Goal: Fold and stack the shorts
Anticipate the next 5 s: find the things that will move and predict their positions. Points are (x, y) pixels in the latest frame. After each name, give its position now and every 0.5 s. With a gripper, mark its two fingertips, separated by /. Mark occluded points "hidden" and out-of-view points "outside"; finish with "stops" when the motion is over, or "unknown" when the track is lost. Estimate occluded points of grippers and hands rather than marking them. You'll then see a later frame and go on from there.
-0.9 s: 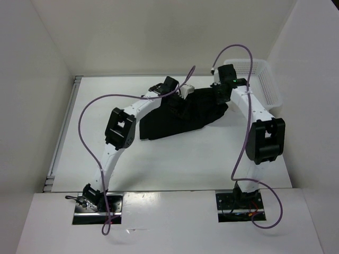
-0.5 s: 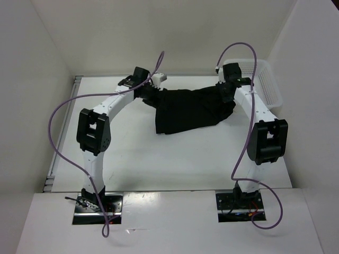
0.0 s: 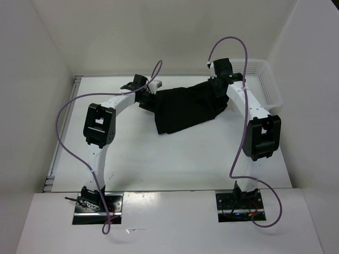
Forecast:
black shorts: (187, 107) (178, 108) (170, 111) (165, 112) (165, 110) (165, 110) (165, 109) (165, 107) stops
robot's left gripper: (152, 110)/(162, 114) (164, 111)/(164, 111) (164, 111)/(164, 111) (154, 107)/(159, 109) (135, 95)/(146, 98) (152, 106)/(163, 110) (156, 109)/(157, 110) (158, 98)/(159, 98) (151, 95)/(152, 95) (139, 97)/(152, 102) (145, 109)/(157, 114)
robot's right gripper: (221, 94)/(221, 93) (190, 95)/(191, 95) (171, 107)/(172, 107) (153, 116)/(161, 112) (143, 108)/(149, 102) (170, 123)/(175, 113) (169, 125)/(173, 115) (170, 124)/(170, 124) (167, 125)/(167, 125) (176, 100)/(182, 97) (181, 105)/(189, 103)

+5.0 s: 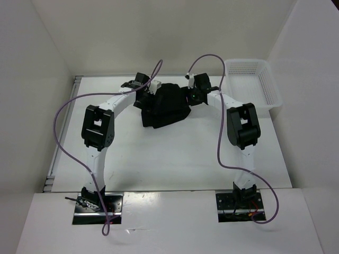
black shorts: (166, 105) (167, 105) (166, 105) (170, 119) (169, 126) (167, 130) (166, 130) (163, 125) stops
robot's left gripper: (145, 109)/(157, 114) (150, 114)/(155, 115) (150, 114)/(151, 114) (153, 130)/(153, 130) (144, 142)/(152, 147) (147, 110)/(158, 114) (154, 122)/(156, 122) (146, 115)/(152, 117) (143, 108)/(156, 112) (102, 85)/(119, 87) (86, 107)/(104, 106)
robot's right gripper: (181, 105)/(189, 103) (180, 113)/(189, 112) (185, 114)/(185, 114) (189, 134)/(189, 134) (192, 145)/(197, 138) (174, 128)/(175, 127) (174, 135)/(174, 135) (175, 147)/(175, 147) (168, 118)/(168, 117) (242, 102)/(255, 100) (236, 113)/(255, 110)

